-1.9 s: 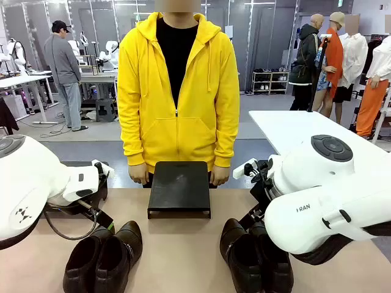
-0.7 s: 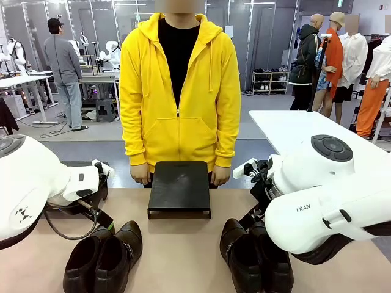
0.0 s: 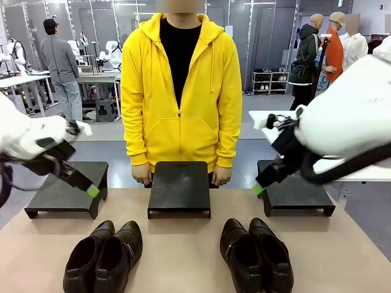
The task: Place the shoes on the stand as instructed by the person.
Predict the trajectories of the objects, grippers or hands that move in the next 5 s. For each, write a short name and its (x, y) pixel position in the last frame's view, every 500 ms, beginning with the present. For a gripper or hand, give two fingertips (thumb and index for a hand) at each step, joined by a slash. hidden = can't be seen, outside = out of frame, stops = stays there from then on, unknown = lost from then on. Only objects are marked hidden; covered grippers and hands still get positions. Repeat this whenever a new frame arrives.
hand on the left: (151, 181)/(147, 184) (151, 181)/(148, 184) (152, 180)/(150, 184) (154, 177)/(151, 181) (129, 128)/(123, 128) (106, 109)/(97, 111) (95, 153)/(84, 166) (96, 151)/(83, 165) (99, 148)/(86, 160) (102, 146)/(89, 158) (102, 145)/(89, 157)
hand on the right: (213, 181)/(217, 186) (214, 181)/(217, 186) (216, 182)/(219, 186) (223, 182)/(226, 186) (216, 184)/(219, 187) (209, 184)/(212, 187) (208, 182)/(210, 186) (208, 184)/(211, 188) (215, 185)/(219, 189) stops
robot's left gripper: (96, 195)/(79, 184) (26, 171)/(26, 177) outside outside outside outside outside outside outside outside (33, 163)/(8, 170)
robot's right gripper: (276, 181)/(255, 191) (324, 170)/(324, 159) outside outside outside stops

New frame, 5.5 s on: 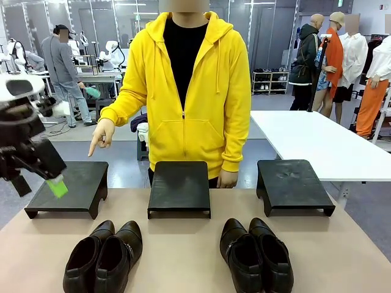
pair of black leather shoes: (103, 258) (103, 258) (103, 258) (103, 258) (103, 258) (103, 258) (101, 258) (93, 251) (64, 220) (45, 197) (45, 203)
hand on the left: (102, 145)/(89, 156) (103, 144)/(89, 156) (103, 144)/(90, 155) (103, 144)/(90, 155) (103, 144)/(90, 155) (103, 144)/(91, 156) (103, 144)/(91, 156) (104, 144)/(92, 156) (104, 141)/(92, 152) (105, 138)/(92, 149) (107, 136)/(94, 146)
robot's left gripper: (60, 194)/(28, 192) (81, 223)/(45, 221) (92, 243)/(56, 240) (106, 250)/(72, 246) (116, 257)/(83, 254) (114, 273)/(86, 270) (102, 271)/(93, 270) (91, 266)/(88, 266) (52, 226)/(50, 226) (38, 205)/(35, 204) (38, 211)/(35, 211)

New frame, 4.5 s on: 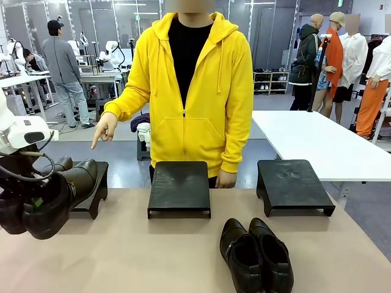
pair of black leather shoes: (45, 197) (45, 203) (50, 200) (53, 187) (56, 175) (61, 175) (66, 177) (68, 179) stops
hand on the left: (105, 138)/(92, 149) (107, 136)/(94, 146) (109, 134)/(95, 145) (108, 131)/(94, 140) (107, 127)/(93, 136) (107, 127)/(93, 135) (107, 127)/(92, 136) (107, 129)/(92, 138) (107, 130)/(92, 140) (112, 137)/(100, 145) (126, 158)/(120, 164)
robot's left gripper: (38, 205)/(35, 204) (38, 211)/(35, 211) (43, 207)/(41, 207) (46, 188)/(43, 188) (52, 179)/(50, 179) (58, 178)/(56, 178) (63, 182)/(61, 182) (64, 185)/(62, 185) (70, 181)/(55, 180) (70, 179)/(50, 177) (73, 179)/(46, 177)

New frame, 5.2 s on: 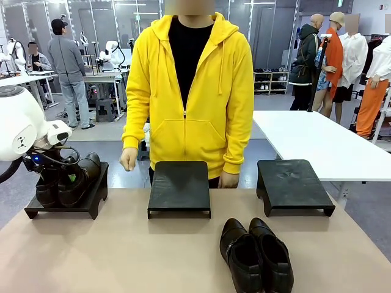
hand on the left: (132, 167)/(128, 171) (145, 180)/(141, 184) (150, 183)/(147, 187) (152, 184)/(148, 188) (151, 183)/(148, 187) (151, 183)/(148, 187) (148, 183)/(145, 187) (141, 171)/(137, 173) (131, 110)/(126, 106) (133, 98)/(128, 95) (142, 118)/(141, 122)
hand on the right: (219, 186)/(222, 190) (217, 186)/(221, 189) (216, 183)/(221, 187) (217, 180)/(222, 183) (216, 181)/(220, 185) (216, 182)/(220, 186) (215, 183)/(219, 186) (213, 182)/(217, 186) (210, 182)/(213, 185) stops
robot's left gripper: (73, 179)/(46, 177) (73, 179)/(46, 177) (73, 174)/(47, 173) (49, 152)/(22, 160) outside outside outside stops

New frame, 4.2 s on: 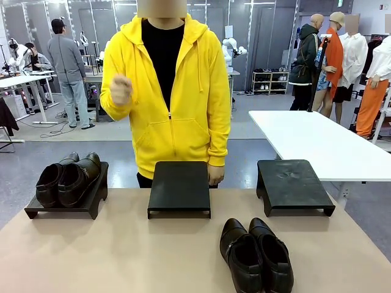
hand on the left: (127, 86)/(121, 79) (136, 106)/(133, 106) (146, 126)/(146, 133) (155, 146)/(158, 160) (158, 145)/(160, 159) stops
hand on the right: (208, 181)/(211, 185) (208, 181)/(211, 185) (208, 181)/(211, 185) (208, 181)/(210, 184) (212, 180)/(215, 184) (216, 179)/(220, 183) (217, 179)/(221, 182) (216, 179)/(220, 182) (215, 179)/(219, 182) stops
robot's right gripper: outside outside outside outside/(390, 149) (341, 178)/(312, 165) (307, 209)/(271, 206) (289, 221)/(255, 225) (281, 234)/(248, 239) (278, 247)/(245, 254) (275, 259)/(242, 263) (272, 265)/(242, 269)

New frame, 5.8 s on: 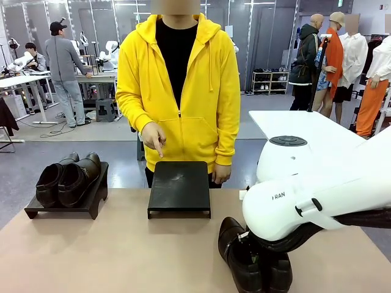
pair of black leather shoes: (255, 256) (251, 231) (244, 205) (236, 201) (225, 198) (208, 188) (188, 176) (180, 170) (179, 171) (180, 175) (180, 178)
hand on the left: (161, 144)/(162, 157) (162, 144)/(163, 157) (164, 144)/(164, 157) (166, 144)/(165, 157) (168, 143)/(167, 156) (164, 141)/(163, 154) (159, 139)/(159, 152) (156, 138)/(158, 152) stops
hand on the right: (213, 180)/(217, 184) (214, 180)/(218, 184) (216, 180)/(221, 184) (220, 180)/(224, 184) (225, 180)/(229, 184) (219, 180)/(223, 183) (211, 179)/(214, 182) stops
robot's right gripper: (261, 262)/(252, 262) (257, 237)/(254, 237) (243, 202)/(240, 202) (244, 206)/(241, 206) (233, 203)/(230, 203) (204, 187)/(202, 187) (189, 177)/(187, 177) (180, 172)/(178, 172) (181, 174)/(178, 174) (181, 178)/(178, 178) (180, 180)/(178, 180)

